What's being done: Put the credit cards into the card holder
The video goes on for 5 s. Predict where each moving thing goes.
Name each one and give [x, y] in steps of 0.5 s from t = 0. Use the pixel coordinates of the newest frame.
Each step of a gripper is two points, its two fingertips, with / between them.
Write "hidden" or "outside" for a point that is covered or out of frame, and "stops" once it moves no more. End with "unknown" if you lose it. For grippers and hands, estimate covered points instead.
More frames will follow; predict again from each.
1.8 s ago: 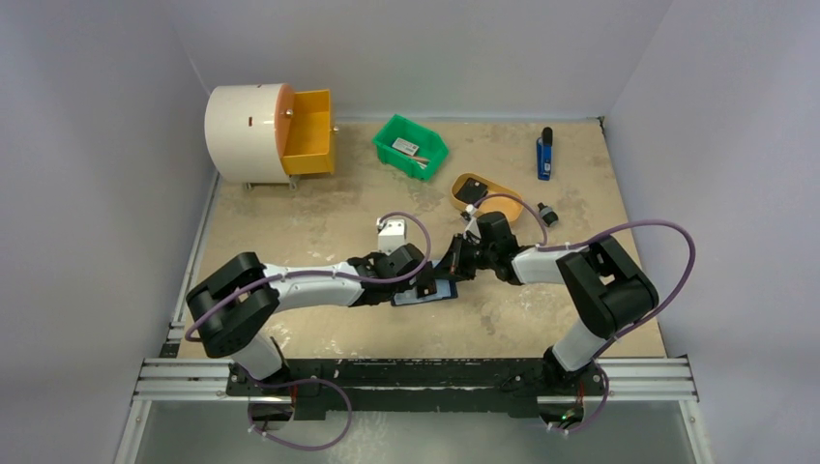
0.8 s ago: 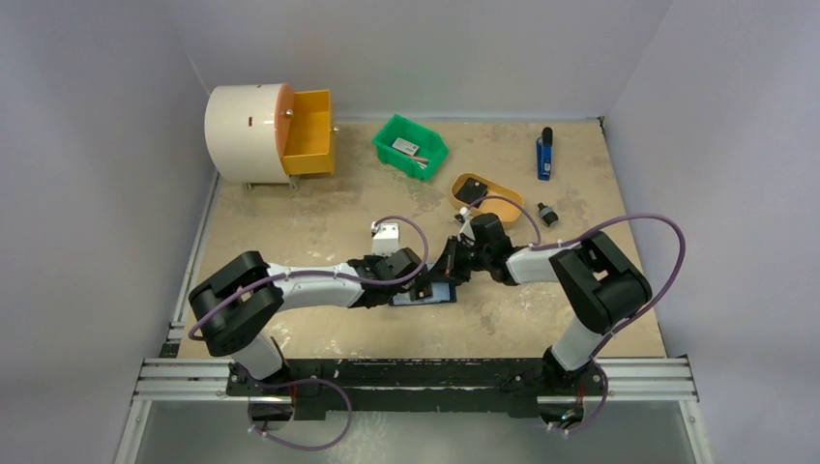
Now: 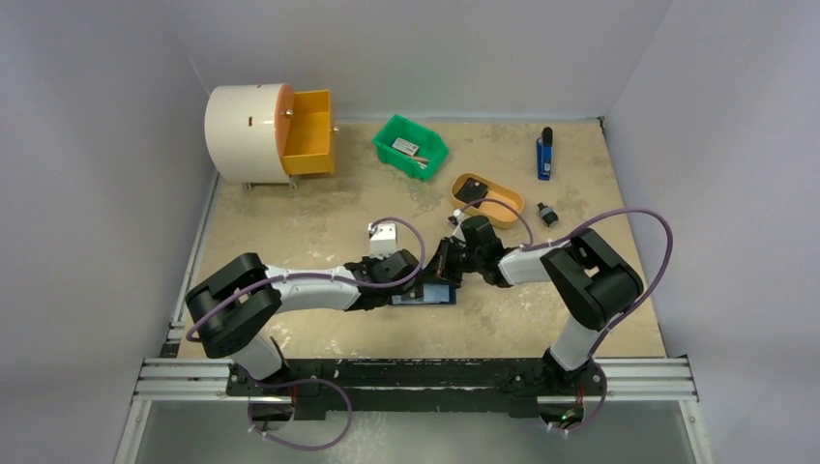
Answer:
robot's left gripper: [389, 278]/[391, 278] [390, 278]/[391, 278] [390, 279]/[392, 279] [390, 281]/[391, 280] [389, 279]/[390, 279] [373, 272]/[382, 271] [352, 257]/[380, 251] [351, 260]/[378, 254] [351, 265]/[378, 260] stops
robot's right gripper: [417, 279]/[417, 279] [413, 280]/[418, 282] [409, 280]/[416, 283] [407, 281]/[414, 285] [406, 276]/[418, 281] [424, 258]/[442, 261] [484, 199]/[502, 213] [473, 186]/[490, 199] [471, 188]/[486, 200] [474, 192]/[482, 199] [477, 195]/[483, 200]

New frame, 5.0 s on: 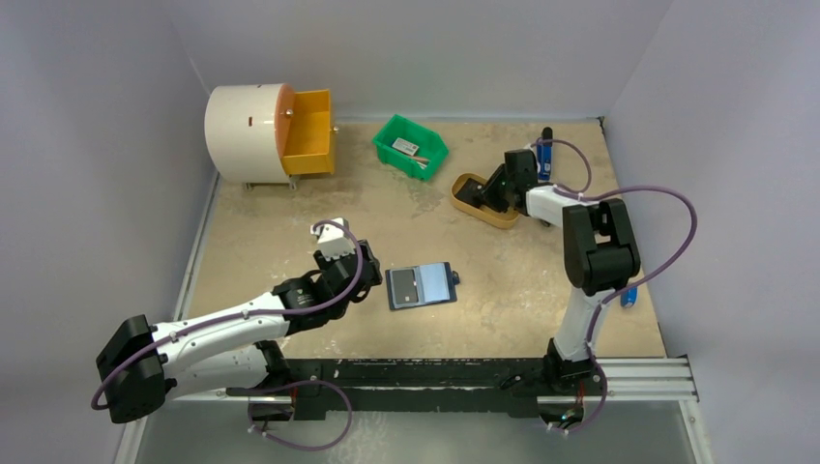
black credit card: [471, 191] [471, 191] [471, 191] [471, 191] [471, 191] [472, 191] [473, 192] [475, 194] [477, 192] [481, 183] [449, 189]
robot's right gripper: [477, 195]/[483, 200] [482, 196]/[484, 197] [483, 190]/[483, 190] [481, 192]/[481, 192] [474, 196]/[487, 207] [474, 197]/[482, 204] [480, 200]/[485, 204] [484, 201]/[486, 202] [486, 197]/[486, 197] [490, 180]/[490, 180] [461, 186]/[461, 186]

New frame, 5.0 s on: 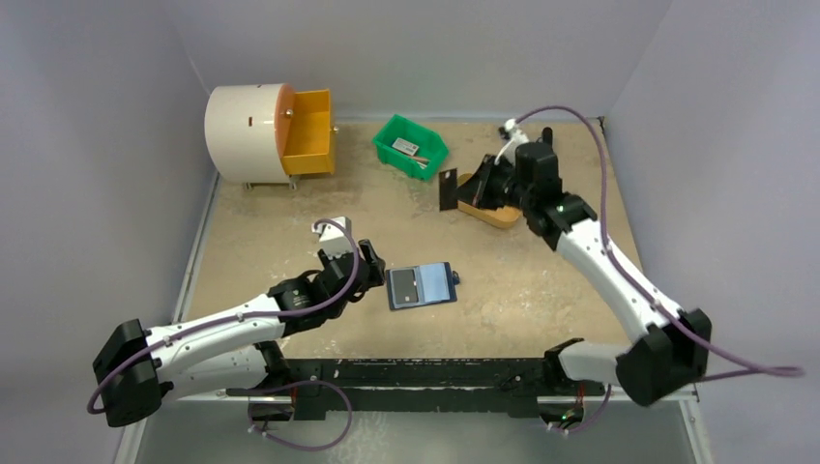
black credit card: [447, 190] [457, 281] [464, 283] [465, 287] [463, 285] [456, 295] [452, 297] [447, 298] [441, 300] [432, 296] [427, 290]
robot's left gripper: [359, 266]/[383, 262] [392, 272]/[418, 271] [411, 269]/[437, 270] [417, 275]/[438, 277] [421, 276]/[430, 277] [422, 276]/[425, 276] [419, 277]/[420, 277] [418, 277]/[419, 277] [412, 269]/[424, 270] [400, 262]/[414, 262] [400, 273]/[404, 273]
robot's right gripper: [458, 191]/[458, 191] [464, 281]/[464, 281] [470, 284]/[470, 284] [473, 286]/[473, 286] [471, 284]/[471, 284] [463, 293]/[463, 293] [459, 292]/[459, 292] [454, 293]/[454, 293] [447, 298]/[447, 298] [434, 294]/[434, 294] [430, 289]/[430, 289]

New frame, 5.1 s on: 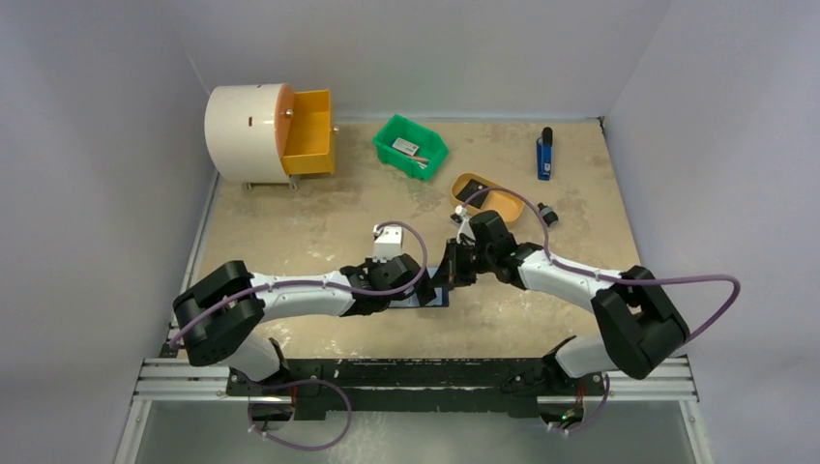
black credit card: [425, 288] [422, 290] [419, 289] [415, 285] [415, 285] [413, 283] [409, 288] stops
robot's left gripper: [391, 280]/[394, 280] [388, 281]/[390, 282] [388, 281]/[390, 281] [380, 279]/[382, 279] [369, 287]/[371, 287] [377, 287]/[378, 287] [381, 287]/[382, 287] [384, 289]/[385, 289] [387, 290]/[389, 290] stops
robot's right gripper: [430, 284]/[430, 284] [427, 284]/[427, 284] [425, 284]/[425, 284] [422, 282]/[422, 282] [421, 284]/[421, 284] [419, 283]/[419, 283] [414, 289]/[414, 289] [410, 287]/[418, 291] [407, 288]/[415, 292] [405, 289]/[416, 293] [399, 285]/[412, 289]

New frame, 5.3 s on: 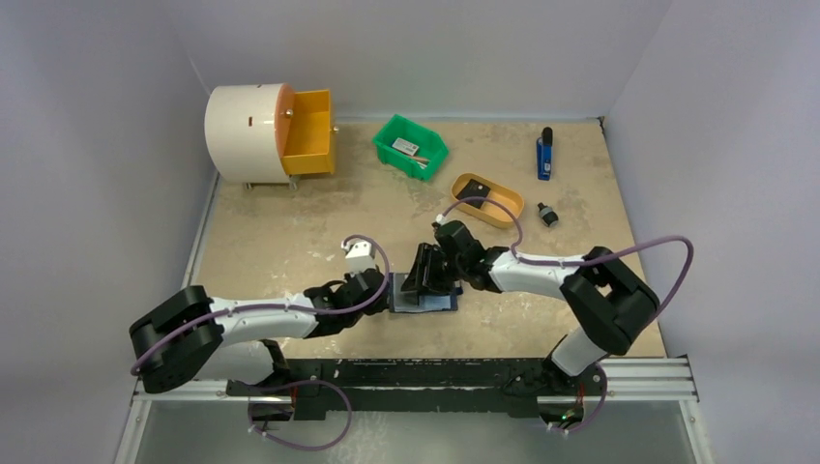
blue card holder: [423, 292] [420, 294] [420, 294] [420, 294] [420, 294] [417, 288] [412, 286] [408, 288] [398, 293] [390, 296] [393, 301]
robot's left gripper: [387, 291]/[388, 291] [377, 286]/[378, 286] [371, 281]/[386, 280] [371, 283]/[386, 282] [372, 283]/[384, 282] [363, 283]/[374, 282] [362, 292]/[370, 291] [373, 288]/[378, 288] [365, 289]/[368, 288] [360, 291]/[362, 290] [380, 283]/[381, 283]
robot's right gripper: [402, 288]/[416, 292] [415, 271]/[434, 272] [448, 282]/[467, 283] [458, 283]/[466, 284] [462, 283]/[462, 283] [448, 269]/[448, 269] [433, 264]/[433, 264] [432, 270]/[432, 270] [411, 276]/[411, 276] [392, 280]/[392, 280] [390, 286]/[390, 286]

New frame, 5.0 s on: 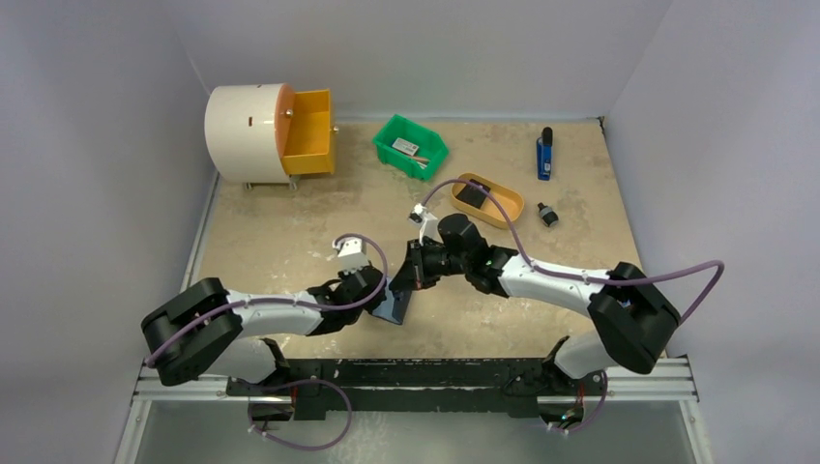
robot's left gripper: [379, 283]/[380, 283] [366, 281]/[367, 281] [371, 289]/[373, 289] [371, 292]/[372, 291] [370, 292]/[371, 292] [369, 292]/[370, 291] [374, 291]/[375, 291] [388, 288]/[389, 288] [371, 287]/[372, 287] [391, 286]/[392, 286] [399, 288]/[400, 288]
robot's right gripper: [390, 286]/[390, 286] [390, 281]/[390, 281] [385, 273]/[385, 273] [374, 270]/[381, 269] [371, 259]/[389, 257] [415, 266]/[426, 264] [405, 286]/[415, 286] [400, 280]/[409, 279] stops

